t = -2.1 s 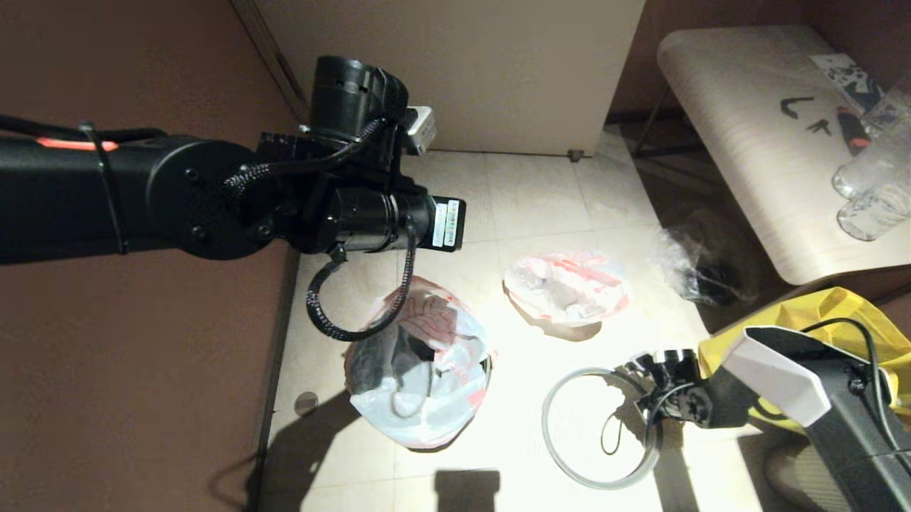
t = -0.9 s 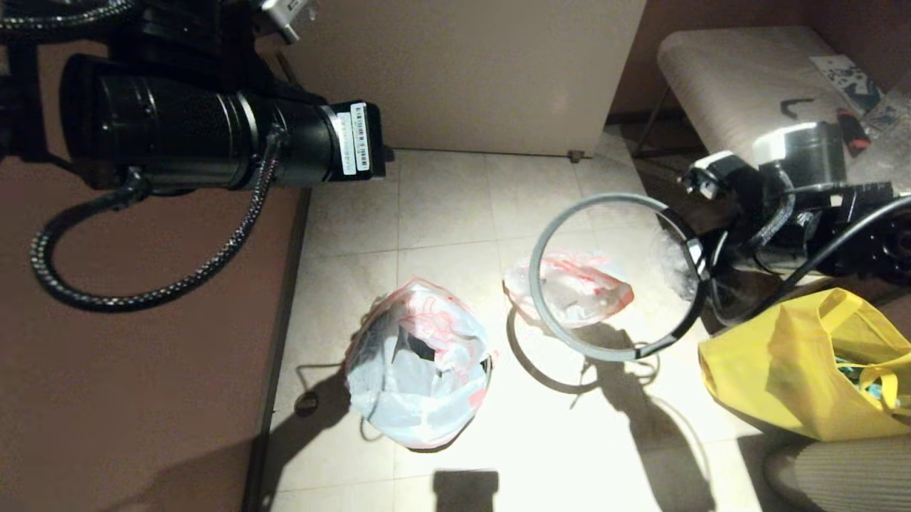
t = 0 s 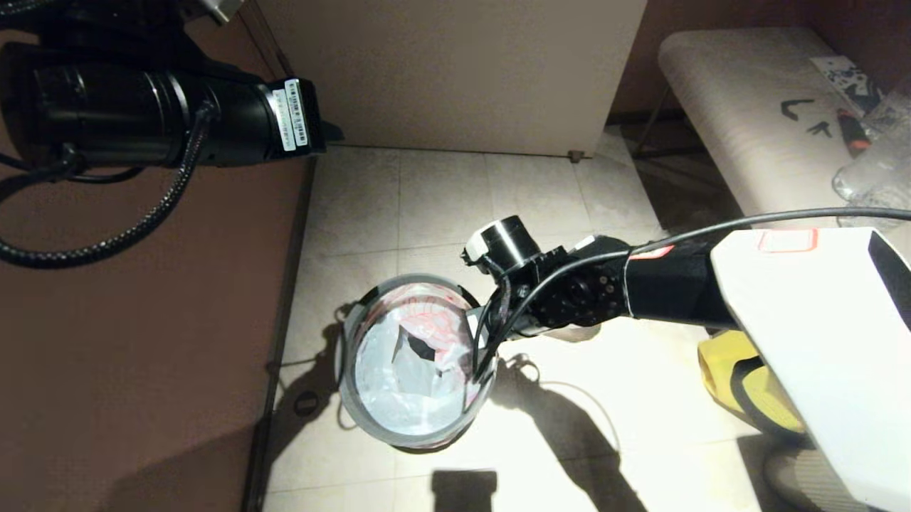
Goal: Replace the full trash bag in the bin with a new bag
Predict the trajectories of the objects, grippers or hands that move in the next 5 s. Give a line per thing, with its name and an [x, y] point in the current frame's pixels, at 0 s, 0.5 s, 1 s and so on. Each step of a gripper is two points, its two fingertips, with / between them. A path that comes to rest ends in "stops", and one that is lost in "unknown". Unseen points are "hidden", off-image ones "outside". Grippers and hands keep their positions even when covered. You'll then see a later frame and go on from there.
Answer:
robot's left gripper: [340, 139]/[341, 138] [338, 136]/[339, 136] [338, 135]/[339, 135] [337, 134]/[339, 134] [339, 135]/[340, 135] [339, 131]/[340, 131] [338, 131]/[339, 131] [337, 129]/[338, 129] [340, 139]/[341, 139] [366, 239]/[367, 239] [344, 365]/[346, 365]
robot's right gripper: [488, 322]/[489, 322] [478, 337]/[480, 337] [482, 332]/[483, 332] [481, 326]/[483, 326] [482, 329]/[483, 328] [482, 332]/[483, 331] [480, 331]/[481, 331] [476, 340]/[485, 334] [456, 335]/[490, 317] [455, 362]/[503, 349] [481, 352]/[506, 348]

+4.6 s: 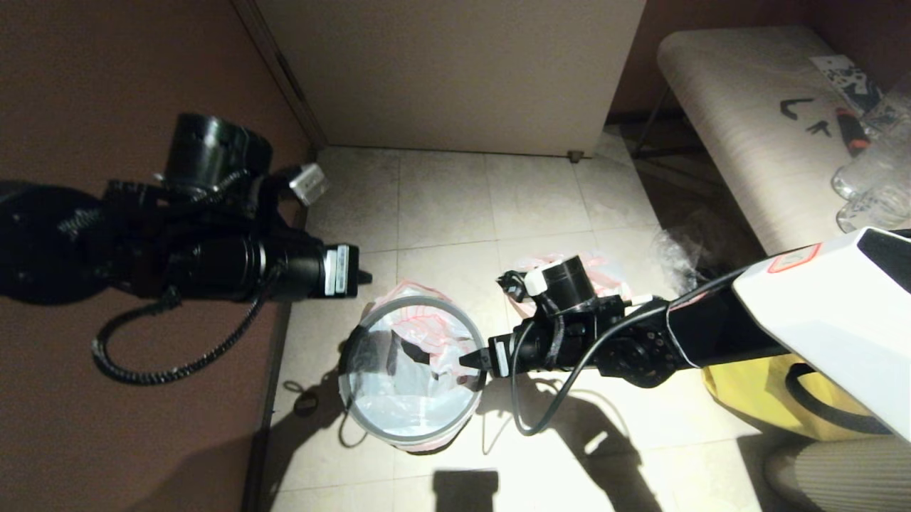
gray plastic bin ring: [413, 370] [413, 370] [413, 370] [413, 370] [413, 370] [413, 370] [413, 370] [410, 378] [407, 393] [401, 397] [392, 390]
round trash bin with white liner: [414, 367] [414, 367] [414, 367] [414, 367] [414, 367] [414, 367] [414, 367] [411, 373] [404, 385] [397, 391] [391, 387]
robot's left gripper: [366, 279]/[367, 279] [341, 373]/[343, 373] [363, 387]/[364, 387] [371, 404]/[372, 404] [371, 439]/[372, 439] [383, 410]/[384, 410] [394, 368]/[394, 368] [377, 406]/[378, 406] [371, 441]/[372, 441] [376, 425]/[377, 425] [371, 337]/[372, 337]
robot's right gripper: [459, 358]/[508, 347] [485, 353]/[500, 351] [480, 354]/[480, 353] [476, 365]/[477, 364] [473, 362]/[474, 362] [481, 349]/[482, 348] [468, 354]/[469, 354] [474, 367]/[474, 367] [475, 366]/[476, 366] [468, 360]/[469, 360] [504, 317]/[506, 316]

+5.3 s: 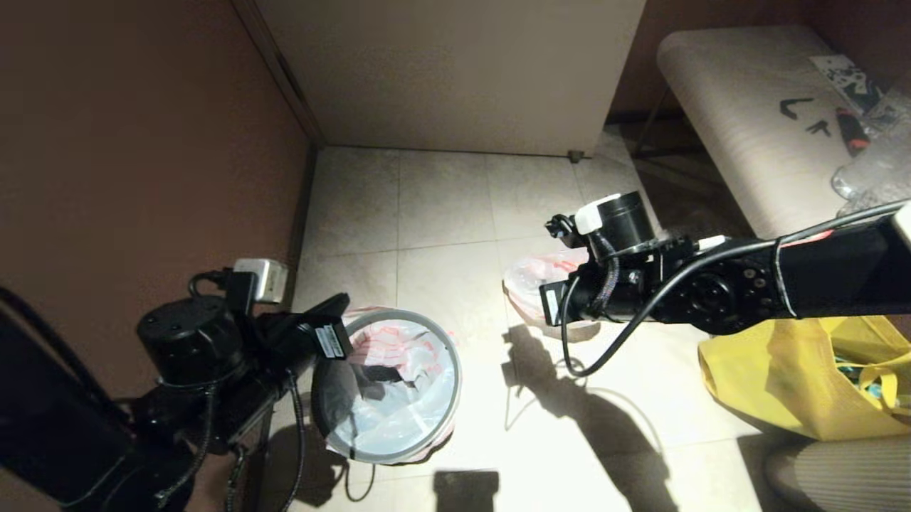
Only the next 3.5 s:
robot's left gripper: [342, 300]/[343, 300] [258, 290]/[259, 290] [107, 285]/[109, 284] outside outside outside outside outside
robot's right gripper: [550, 295]/[551, 295] [642, 320]/[643, 319] [737, 330]/[739, 330] [873, 327]/[875, 327] outside outside outside outside

